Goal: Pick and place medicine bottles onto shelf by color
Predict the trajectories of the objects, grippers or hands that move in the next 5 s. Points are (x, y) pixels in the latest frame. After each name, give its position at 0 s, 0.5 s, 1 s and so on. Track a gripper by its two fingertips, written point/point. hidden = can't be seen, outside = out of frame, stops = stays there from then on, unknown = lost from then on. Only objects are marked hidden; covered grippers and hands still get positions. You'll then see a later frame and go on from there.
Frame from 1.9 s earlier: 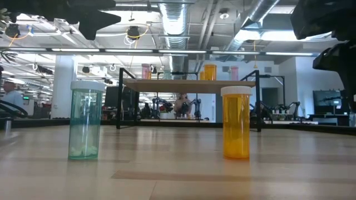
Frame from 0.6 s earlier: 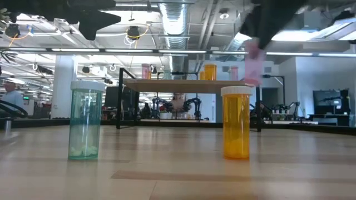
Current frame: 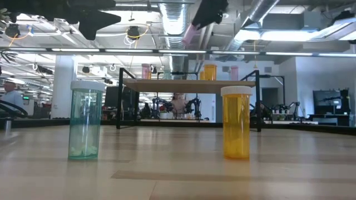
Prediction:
pink pill bottle: (190, 34) (188, 46) (186, 57) (187, 69) (190, 75) stops
robot's right gripper: (194, 25)/(194, 30) (191, 22)/(193, 27) (187, 49)/(189, 52) (189, 66)/(191, 68) (191, 68)/(193, 70) (191, 68)/(193, 70) (195, 57)/(198, 60) (204, 14)/(205, 21) outside (249, 8)/(242, 20) (346, 22)/(331, 40)

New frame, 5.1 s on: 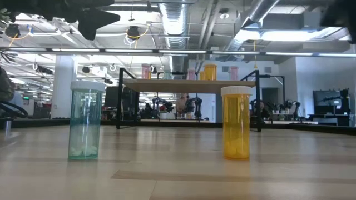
wide orange pill bottle: hidden hidden hidden hidden hidden hidden hidden hidden (181, 37) (180, 48) (179, 59)
robot's right gripper: outside outside outside outside outside outside (318, 30)/(304, 51) (211, 13)/(212, 25) (177, 31)/(180, 37) (176, 55)/(179, 59) (176, 59)/(179, 62)

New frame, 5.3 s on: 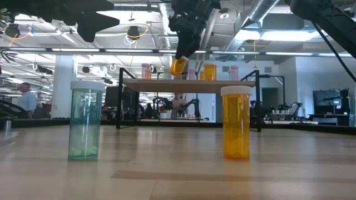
wide orange pill bottle: (179, 66) (182, 68) (185, 71) stops
slim orange pill bottle: (236, 123) (236, 123) (236, 123) (236, 123) (236, 123) (236, 123) (236, 123) (236, 122) (247, 138) (247, 142) (248, 142)
robot's left gripper: (119, 21)/(113, 9) (119, 21)/(113, 8) (119, 21)/(113, 8) (119, 21)/(113, 8) (118, 21)/(112, 7) (118, 21)/(112, 7) (118, 21)/(112, 7) (120, 24)/(114, 11) (124, 27)/(118, 14) (127, 32)/(121, 20) (139, 35)/(131, 22)
robot's right gripper: (177, 59)/(180, 62) (181, 61)/(184, 65) (181, 60)/(184, 65) (192, 46)/(196, 51) (206, 9)/(204, 21) (246, 1)/(234, 23) (257, 16)/(233, 41) (240, 82)/(221, 94) (242, 88)/(222, 101) (273, 80)/(244, 86) (277, 103)/(236, 90)

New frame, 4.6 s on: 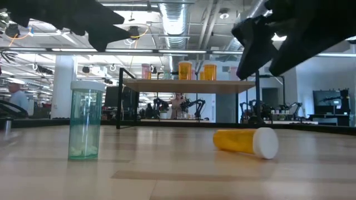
slim orange pill bottle: (246, 142) (248, 142) (249, 142) (239, 143) (224, 144) (208, 143) (198, 129) (184, 70) (170, 32) (161, 16) (158, 12)
robot's left gripper: (130, 34)/(123, 22) (139, 33)/(131, 20) (136, 31)/(127, 16) (136, 31)/(127, 16) (137, 31)/(127, 16) (137, 31)/(127, 16) (137, 31)/(127, 16) (138, 22)/(127, 6) (147, 15)/(139, 1) (151, 13)/outside (157, 6)/outside
robot's right gripper: (272, 74)/(240, 79) (277, 109)/(235, 94) (257, 139)/(214, 119) (247, 147)/(208, 128) (234, 143)/(214, 133) (236, 157)/(212, 147) (221, 148)/(204, 140) (201, 84)/(193, 83) (176, 41)/(174, 44) (166, 24)/(166, 28) (163, 23)/(163, 27)

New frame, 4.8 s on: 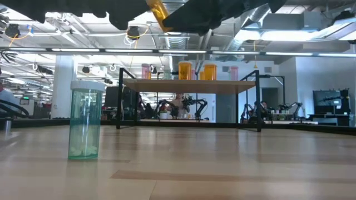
slim orange pill bottle: (159, 12) (158, 12) (158, 12) (159, 12) (166, 14) (167, 32) (165, 57) (164, 71) stops
robot's left gripper: (152, 4)/outside (159, 2)/outside (158, 6)/outside (157, 2)/outside (164, 3)/outside (170, 17)/(171, 14) (162, 48)/(165, 47) (164, 65)/(168, 64) (163, 66)/(168, 65) (159, 54)/(167, 51) (150, 12)/(152, 4)
robot's right gripper: (164, 23)/(164, 27) (163, 24)/(164, 28) (163, 24)/(164, 28) (163, 24)/(164, 28) (165, 26)/(167, 35) (202, 26)/(203, 35) (204, 21)/(203, 31) (201, 23)/(201, 33) (201, 23)/(201, 33) (201, 23)/(201, 33) (208, 11)/(203, 25)

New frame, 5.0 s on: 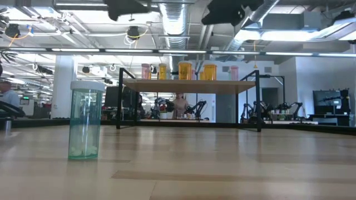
robot's left gripper: (150, 12)/(152, 4) outside (118, 0)/outside (118, 2)/outside outside outside (103, 0)/outside stops
robot's right gripper: (208, 11)/(203, 25) outside/(170, 21) (125, 13)/(127, 46) (99, 46)/(108, 72) (95, 37)/(109, 76) (93, 31)/(107, 72) (91, 26)/(106, 68) (56, 42)/(84, 78) (56, 87)/(83, 106) (61, 90)/(81, 104) (67, 94)/(79, 103)

